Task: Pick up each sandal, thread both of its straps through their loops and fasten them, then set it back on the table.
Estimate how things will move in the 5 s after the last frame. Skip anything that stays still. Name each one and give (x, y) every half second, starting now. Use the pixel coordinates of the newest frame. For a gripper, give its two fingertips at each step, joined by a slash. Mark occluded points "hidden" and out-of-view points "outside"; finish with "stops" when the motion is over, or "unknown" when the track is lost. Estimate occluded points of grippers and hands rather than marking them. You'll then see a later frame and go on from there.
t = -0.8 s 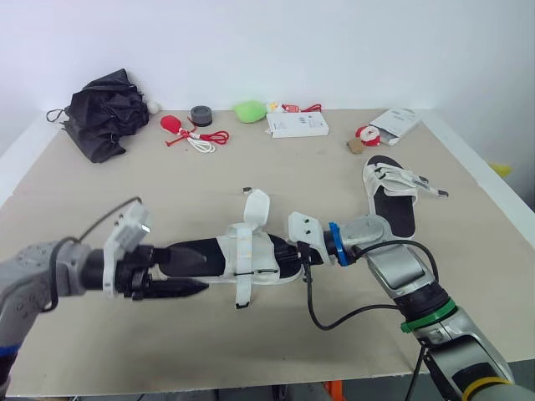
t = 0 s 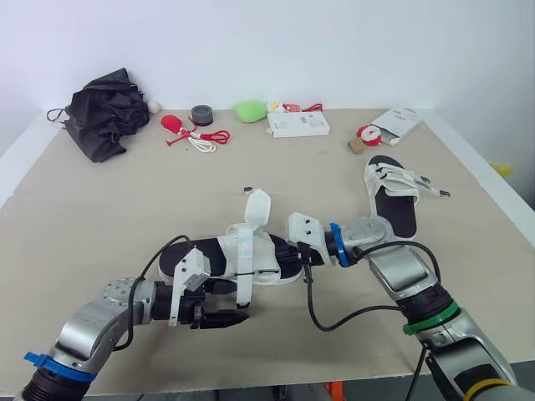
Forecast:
white and black strap sandal: (234, 255) (235, 255) (236, 255) (236, 255) (236, 255) (236, 255) (236, 254) (236, 253) (239, 248) (246, 241) (247, 240)
left gripper: (249, 316)/(240, 287) (245, 312)/(238, 305) (244, 310)/(238, 312) (245, 309)/(239, 312) (243, 306)/(238, 309) (244, 291)/(239, 294) (248, 242)/(245, 246) (251, 223)/(249, 228) (254, 209)/(251, 214) (252, 196)/(250, 201) (268, 206)/(264, 211)

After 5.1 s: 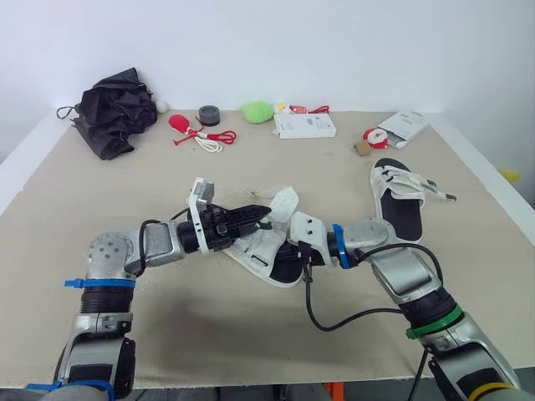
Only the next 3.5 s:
left gripper: (272, 209)/(267, 214) (274, 197)/(267, 211) (273, 195)/(265, 214) (256, 227)/(250, 239) (240, 260)/(235, 264) (233, 232)/(232, 243) (229, 189)/(232, 211) (268, 176)/(262, 200)
right gripper: (275, 253)/(278, 261) (276, 255)/(278, 263) (278, 256)/(280, 264) (282, 254)/(284, 262) (286, 252)/(288, 260) stops

